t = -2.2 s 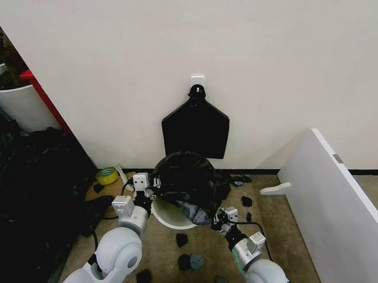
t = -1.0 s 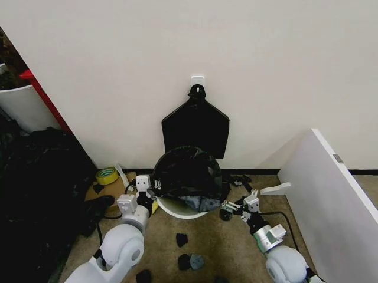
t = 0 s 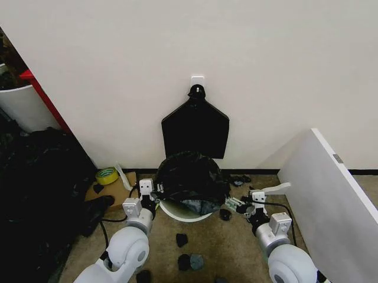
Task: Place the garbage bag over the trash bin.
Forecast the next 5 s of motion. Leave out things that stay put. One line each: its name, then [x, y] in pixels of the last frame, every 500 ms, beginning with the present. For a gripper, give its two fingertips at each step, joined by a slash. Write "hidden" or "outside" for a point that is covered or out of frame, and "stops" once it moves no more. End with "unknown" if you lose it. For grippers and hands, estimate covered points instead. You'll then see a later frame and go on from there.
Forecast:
white trash bin: [189, 187] [188, 183] [193, 183] [193, 184] [194, 185] [194, 184] [194, 182] [194, 179] [196, 177] [195, 176] [194, 180]
robot's left gripper: [162, 177]/[162, 177] [161, 175]/[161, 175] [165, 175]/[165, 175] [166, 176]/[166, 176] [166, 178]/[166, 178] [165, 175]/[165, 175] [168, 175]/[168, 175] [163, 172]/[163, 172] stops
robot's right gripper: [247, 187]/[224, 189] [220, 189]/[198, 203] [219, 198]/[197, 214] [214, 195]/[201, 205] [204, 202]/[204, 202] [191, 222]/[191, 222] [191, 235]/[191, 235] [206, 215]/[206, 215] [204, 214]/[204, 214] [209, 222]/[206, 227] [215, 199]/[207, 219]

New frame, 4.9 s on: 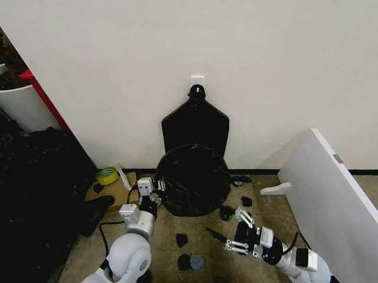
black garbage bag: [193, 180] [197, 183] [199, 184] [201, 186] [202, 188] [201, 189] stops
white trash bin: [193, 180] [197, 179] [199, 180] [200, 181] [201, 182] [201, 183] [201, 184] [201, 185] stops
robot's left gripper: [163, 171]/[163, 171] [166, 171]/[166, 171] [169, 171]/[169, 171] [170, 173]/[170, 173] [171, 175]/[171, 175] [169, 175]/[169, 175] [169, 176]/[169, 176] stops
robot's right gripper: [216, 212]/[209, 232] [208, 186]/[204, 188] [197, 192]/[197, 192] [190, 193]/[190, 193] [197, 177]/[197, 177] [192, 181]/[192, 181] [202, 189]/[201, 189] [189, 184]/[189, 184] [193, 167]/[193, 167] [202, 165]/[202, 165] [187, 176]/[187, 176]

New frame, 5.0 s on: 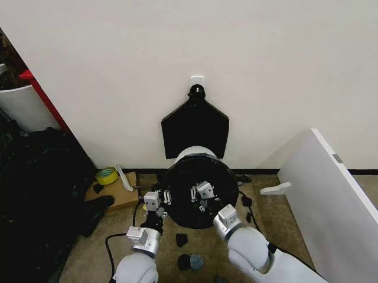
robot's right gripper: [187, 176]/[187, 176] [198, 166]/[198, 166] [198, 170]/[198, 170] [201, 179]/[201, 179] [201, 171]/[201, 171] [199, 189]/[198, 189] [203, 180]/[203, 180] [204, 192]/[204, 192] [199, 183]/[199, 183] [206, 174]/[206, 174] [201, 177]/[201, 177]

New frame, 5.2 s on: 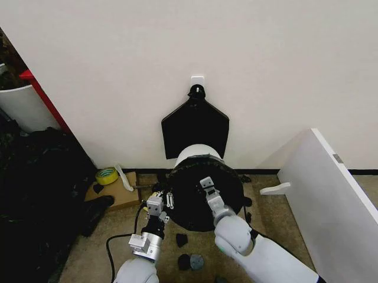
black garbage bag: [206, 193] [201, 189] [193, 183] [173, 178] [163, 174] [166, 174] [166, 173] [175, 182] [188, 198] [194, 207] [194, 211]
white trash bin: [204, 188] [200, 185] [193, 183] [177, 179] [168, 176] [171, 175] [171, 174] [178, 182] [189, 195] [194, 201] [195, 202]
robot's left gripper: [171, 180]/[171, 180] [169, 178]/[169, 178] [164, 178]/[164, 178] [142, 189]/[142, 189] [144, 190]/[144, 190] [146, 188]/[146, 188] [146, 187]/[146, 187] [149, 186]/[149, 186] [148, 175]/[148, 175] [171, 191]/[171, 191] [169, 189]/[169, 189]
robot's right gripper: [203, 175]/[203, 175] [200, 174]/[200, 174] [182, 179]/[170, 194] [214, 164]/[187, 181] [207, 174]/[184, 192] [207, 183]/[187, 201] [212, 183]/[193, 201] [208, 194]/[196, 221] [236, 149]/[219, 169] [229, 158]/[214, 178] [227, 168]/[216, 191]

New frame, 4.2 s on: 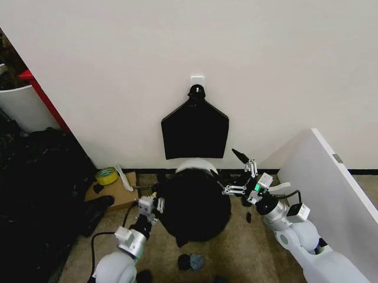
black garbage bag: [194, 205] [194, 209] [194, 213] [191, 210] [188, 205] [185, 205] [185, 216] [184, 208] stops
white trash bin: [194, 200] [194, 201] [195, 203] [192, 203] [188, 202] [185, 205] [186, 216] [185, 210] stops
robot's left gripper: [166, 186]/[167, 186] [171, 191]/[171, 191] [170, 189]/[170, 189] [171, 189]/[171, 190] [166, 184]/[166, 184] [157, 202]/[157, 202] [160, 216]/[160, 216] [154, 214]/[163, 210] [143, 210]/[164, 203] [116, 167]/[144, 164] [112, 154]/[141, 154]
robot's right gripper: [232, 151]/[214, 171] [229, 164]/[216, 185] [227, 169]/[216, 191] [228, 164]/[214, 183] [239, 151]/[223, 169] [224, 150]/[200, 171] [221, 158]/[197, 178] [221, 159]/[197, 179] [223, 159]/[200, 178] [257, 149]/[232, 154] [278, 147]/[251, 149]

